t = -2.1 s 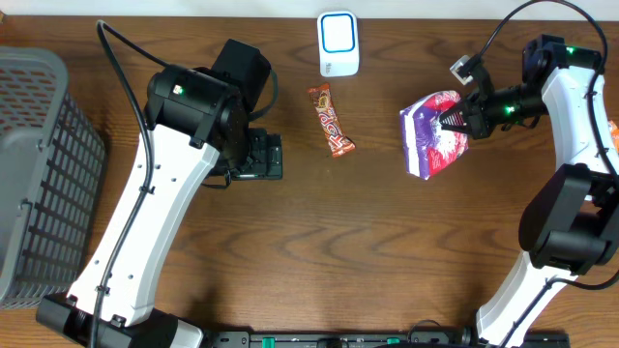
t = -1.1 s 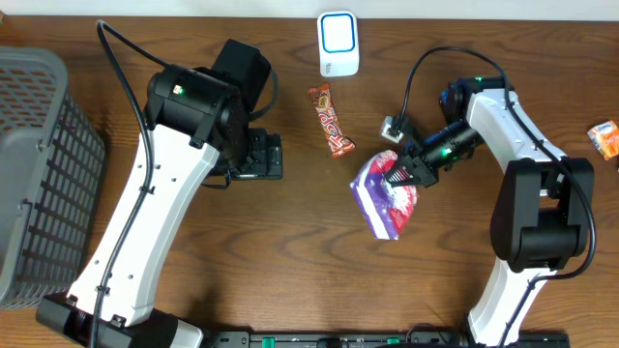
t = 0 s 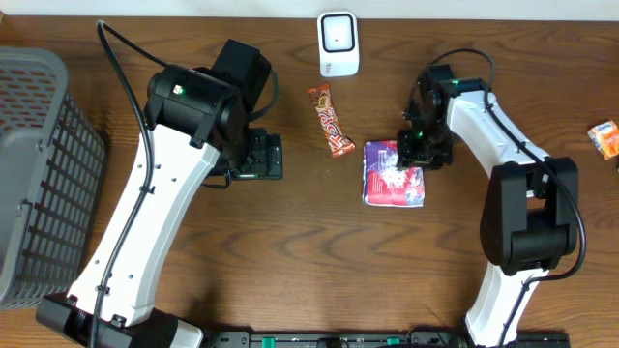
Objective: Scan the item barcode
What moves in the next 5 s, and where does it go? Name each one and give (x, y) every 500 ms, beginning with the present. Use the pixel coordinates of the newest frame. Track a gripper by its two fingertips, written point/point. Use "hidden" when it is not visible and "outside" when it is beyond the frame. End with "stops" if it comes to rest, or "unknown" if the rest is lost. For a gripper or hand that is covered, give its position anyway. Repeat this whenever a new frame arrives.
purple and pink soft packet: (394, 174) (395, 175) (395, 175) (399, 174) (388, 157) (395, 158) (406, 167) (410, 174) (413, 171) (434, 155) (439, 151)
right gripper: (402, 166)/(401, 159) (389, 170)/(391, 159) (368, 177)/(374, 162) (372, 191)/(378, 174) (375, 164)/(375, 153) (400, 153)/(398, 148) (424, 163)/(420, 155) (432, 174)/(427, 164) (425, 170)/(424, 163) (442, 145)/(441, 135) (417, 165)/(422, 149)

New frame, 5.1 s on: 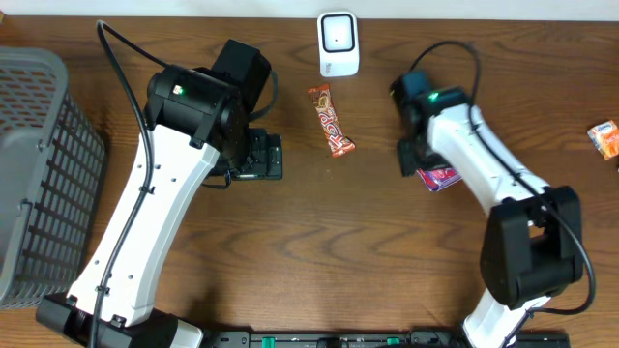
purple and pink soft packet: (440, 151) (442, 150) (418, 142) (395, 141) (382, 151) (383, 151) (387, 154) (390, 151) (407, 155) (430, 161) (456, 168)
right gripper: (414, 168)/(420, 151) (416, 178)/(422, 159) (408, 156)/(409, 144) (420, 147)/(419, 141) (417, 156)/(434, 149) (351, 154)/(398, 141) (358, 171)/(380, 152) (368, 168)/(371, 156) (397, 160)/(398, 152) (433, 159)/(432, 153) (480, 171)/(463, 159)

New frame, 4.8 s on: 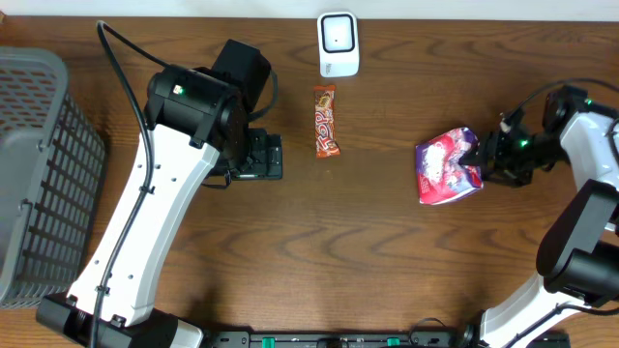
purple and pink soft packet: (449, 166) (467, 171) (457, 156) (433, 117) (392, 38) (350, 19) (462, 17) (574, 100) (617, 154) (616, 168) (616, 168)
right gripper: (460, 164)/(459, 159) (510, 181)/(469, 159) (495, 159)/(463, 144) (452, 126)/(442, 117) (400, 54)/(399, 47) (355, 46)/(358, 29) (481, 28)/(481, 18) outside outside outside (378, 79)/(400, 72)

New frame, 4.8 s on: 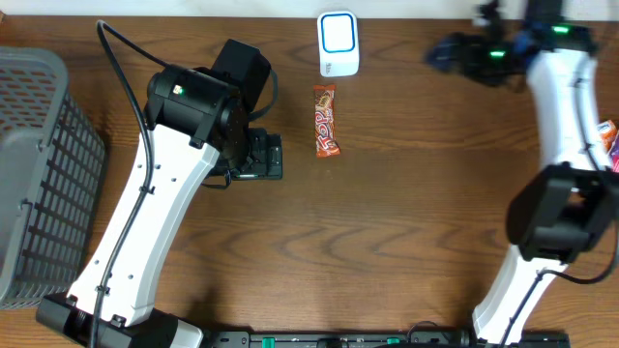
red-orange wrapped chocolate bar: (326, 121) (326, 121) (327, 120) (328, 120) (339, 124) (343, 131) (346, 128) (346, 82) (342, 48) (399, 56) (574, 110)
right gripper: (429, 64)/(431, 52) (302, 102)/(352, 101) (311, 117)/(343, 113) (322, 126)/(334, 123) (335, 125)/(342, 121) (338, 131)/(340, 126) (340, 127)/(337, 121) (336, 81)/(336, 74) (327, 46)/(329, 38) (391, 51)/(393, 43) (568, 96)/(573, 92)

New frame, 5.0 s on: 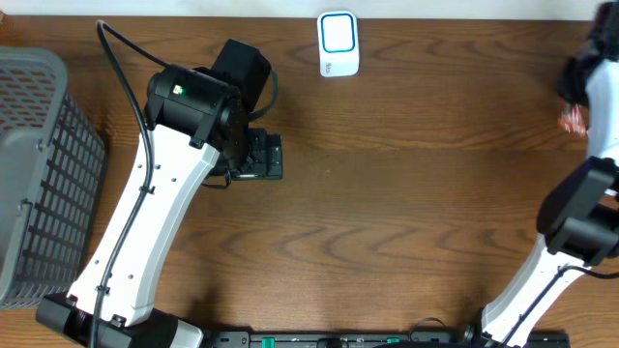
red-orange wrapped chocolate bar: (574, 110) (574, 131) stops
right gripper: (568, 96)/(573, 92) (569, 100)/(586, 102) (500, 162)/(512, 160) (432, 224)/(437, 218) (413, 253)/(414, 246) (417, 260)/(417, 252) (423, 245)/(429, 241) (433, 236)/(472, 246) (424, 222)/(475, 211) (415, 212)/(470, 186) (429, 205)/(486, 189)

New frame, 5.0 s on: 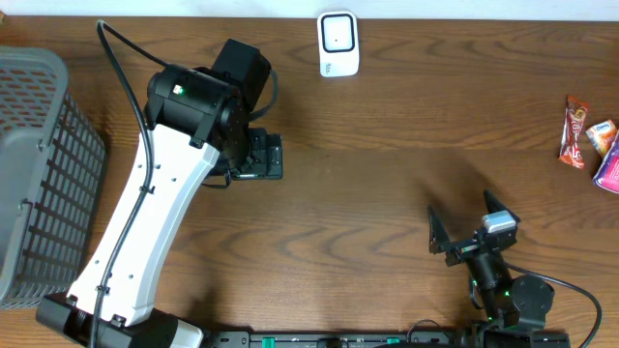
left gripper: (217, 157)/(277, 157) (217, 157)/(277, 157) (217, 157)/(277, 157) (217, 157)/(277, 157) (217, 157)/(277, 157) (217, 157)/(277, 157) (205, 161)/(267, 160) (178, 221)/(237, 213) (158, 210)/(216, 195) (150, 199)/(206, 187) (146, 195)/(202, 187)

